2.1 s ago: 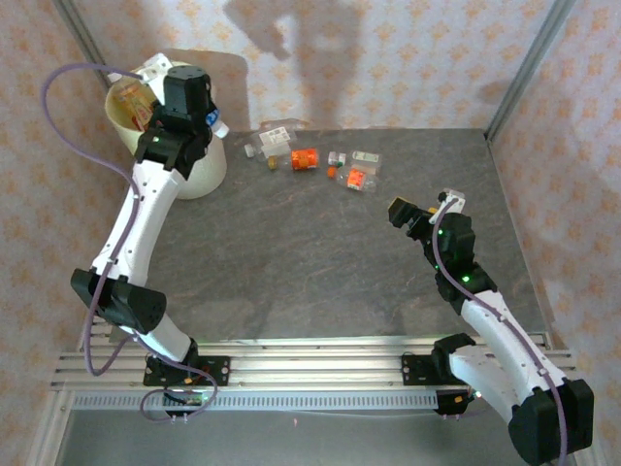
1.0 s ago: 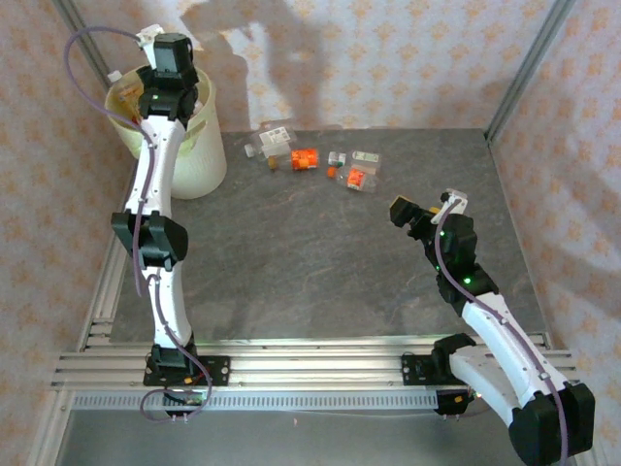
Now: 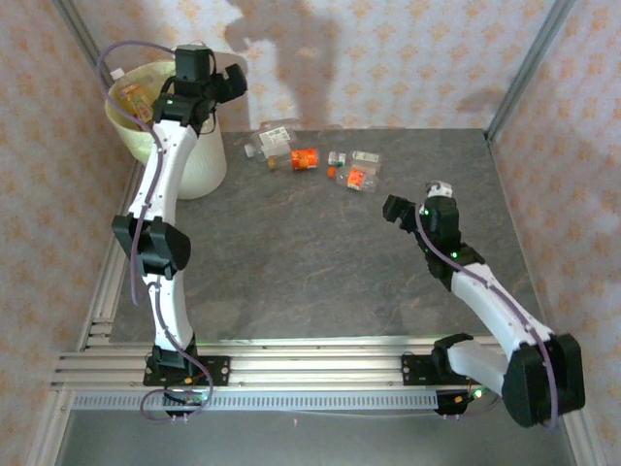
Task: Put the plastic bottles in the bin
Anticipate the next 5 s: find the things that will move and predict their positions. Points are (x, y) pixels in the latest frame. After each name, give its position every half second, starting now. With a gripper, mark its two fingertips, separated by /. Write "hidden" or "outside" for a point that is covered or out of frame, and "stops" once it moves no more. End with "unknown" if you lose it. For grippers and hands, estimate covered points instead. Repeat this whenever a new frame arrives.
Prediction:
clear bottle with orange cap: (353, 179) (353, 179) (351, 179) (348, 179) (348, 179) (350, 179) (351, 179) (349, 181) (346, 183) (342, 186) (309, 164)
robot's left gripper: (199, 90)/(233, 76) (237, 109)/(272, 99) (241, 156)/(273, 143) (248, 178)/(277, 163) (254, 190)/(280, 172) (267, 191)/(292, 174) (316, 192)/(337, 179) (339, 186)/(357, 173) (352, 182)/(362, 175) (343, 180)/(353, 173) (300, 151)/(315, 144)
robot's right gripper: (394, 199)/(425, 208) (391, 178)/(421, 178) (373, 184)/(397, 174) (353, 192)/(371, 177) (352, 198)/(367, 184) (356, 205)/(368, 194) (348, 205)/(361, 202) (343, 209)/(352, 209) (342, 209)/(353, 209) (350, 206)/(372, 204) (384, 199)/(416, 202)

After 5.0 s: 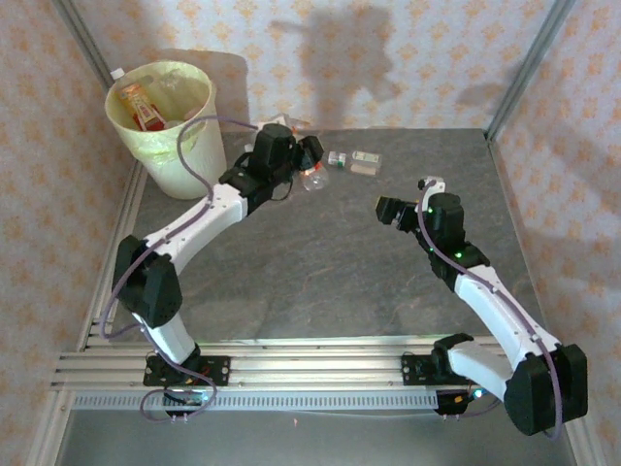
clear bottle with orange cap: (309, 164) (246, 134) (184, 105) hidden hidden hidden hidden hidden hidden hidden hidden
orange-label bottle with gold cap: hidden hidden (295, 160) (295, 160) (295, 160) (295, 160) (295, 160) (295, 160) (295, 160) (295, 174) (294, 198)
robot's left gripper: (301, 152)/(316, 145) (227, 128)/(245, 118) (152, 95)/(171, 80) (120, 81)/(136, 63) (103, 107)/(124, 75) (115, 107)/(138, 74) (183, 84)/(213, 57) (272, 115)/(306, 107) (292, 140)/(321, 136) (284, 152)/(312, 147) (289, 174)/(318, 175)
robot's right gripper: (384, 199)/(416, 202) (389, 204)/(422, 204) (390, 204)/(422, 205) (390, 204)/(423, 206) (387, 206)/(419, 207) (387, 206)/(419, 207) (398, 201)/(431, 207) stops

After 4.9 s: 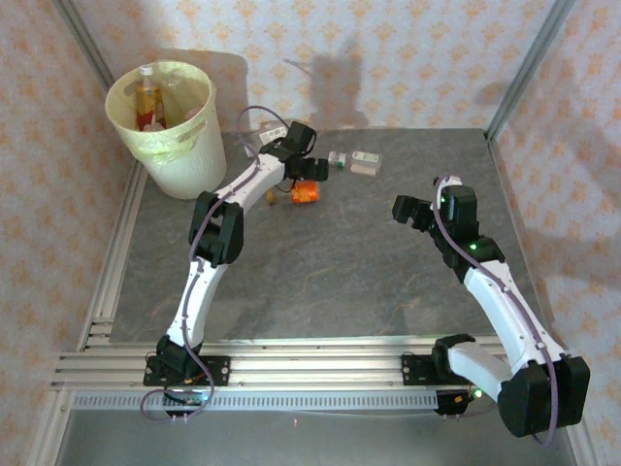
orange-label bottle with gold cap: (294, 193) (294, 219) (292, 231) (290, 236) (287, 241) (284, 248) (283, 252) (284, 246) (258, 190) (231, 139) hidden
robot's left gripper: (290, 171)/(319, 172) (269, 180)/(300, 169) (276, 235)/(295, 207) (283, 229)/(297, 199) (278, 237)/(294, 208) (265, 263)/(282, 233) (273, 259)/(287, 239) (274, 254)/(286, 239) (262, 198)/(276, 185) (189, 100)/(202, 82) (120, 95)/(135, 77)
robot's right gripper: (402, 201)/(436, 208) (373, 210)/(403, 207) (318, 242)/(332, 216) (320, 257)/(333, 230) (322, 251)/(336, 222) (306, 260)/(316, 230) (308, 262)/(318, 231) (308, 253)/(321, 221) (314, 219)/(340, 193) (329, 204)/(361, 186) (336, 204)/(370, 187)

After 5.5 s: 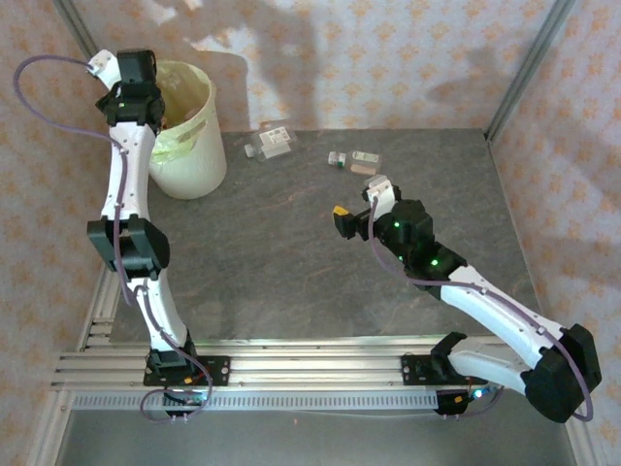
clear bottle with green neck band: (357, 162) (357, 162) (357, 162) (357, 162) (357, 162) (355, 162) (353, 162) (356, 169) (354, 167) (344, 184) (341, 181)
robot's left gripper: (106, 104)/(129, 83) (104, 106)/(131, 77) (160, 116)/(186, 86) (228, 164)/(252, 138) (236, 182)/(259, 158) (233, 188)/(258, 165) (231, 192)/(258, 171) (229, 193)/(257, 172) (262, 194)/(286, 174) (308, 184)/(333, 170) (334, 188)/(356, 176)
robot's right gripper: (339, 207)/(373, 189) (348, 202)/(384, 190) (368, 179)/(403, 176) (369, 168)/(395, 151) (363, 169)/(382, 149) (360, 176)/(376, 156) (357, 176)/(369, 159) (361, 184)/(370, 172) (358, 182)/(371, 172) (340, 205)/(354, 198) (335, 201)/(349, 196)

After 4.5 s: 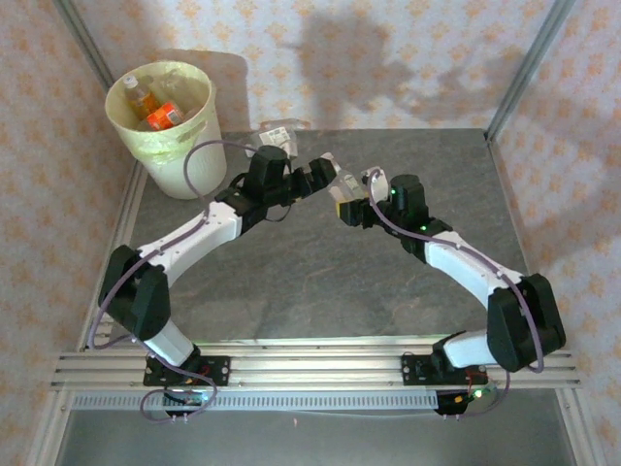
clear bottle with green neck band: (344, 184) (341, 181) (338, 179) (331, 174) (294, 147) (216, 101) (154, 71) (161, 69) (172, 85) (177, 92) (178, 92)
robot's left gripper: (307, 184)/(332, 170) (333, 188)/(356, 176) (339, 187)/(353, 180) (328, 178)/(342, 171) (289, 147)/(306, 139) (206, 99)/(227, 87) (141, 78)/(161, 64) (159, 71)/(177, 60) (163, 86)/(190, 65) (186, 80)/(212, 57) (280, 91)/(317, 85)
robot's right gripper: (340, 204)/(354, 198) (335, 201)/(349, 196) (331, 203)/(347, 196) (329, 207)/(353, 192) (341, 198)/(369, 183) (345, 199)/(374, 182) (349, 203)/(378, 183) (352, 200)/(382, 183) (357, 199)/(389, 184) (363, 194)/(397, 183) (373, 189)/(409, 184)

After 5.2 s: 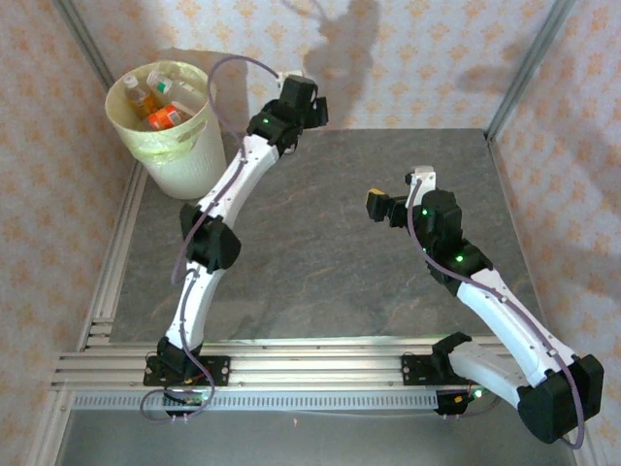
square clear bottle with white label: hidden (272, 143) (272, 143) hidden hidden hidden hidden (278, 156) (293, 182) (296, 217) (297, 232)
robot's left gripper: (279, 109)/(314, 105) (256, 133)/(286, 125) (262, 140)/(289, 130) (266, 148)/(294, 138) (274, 190)/(304, 182) (275, 134)/(305, 128) (264, 130)/(291, 121) (266, 128)/(289, 116) (294, 170)/(320, 160) (298, 221)/(328, 210) (285, 210)/(319, 217)
robot's right gripper: (375, 191)/(412, 187) (377, 194)/(413, 191) (376, 195)/(412, 193) (376, 194)/(411, 195) (375, 192)/(410, 195) (375, 196)/(409, 199) (362, 194)/(390, 204) (356, 183)/(383, 194) (352, 171)/(374, 188) (356, 186)/(376, 206) (370, 173)/(392, 193)

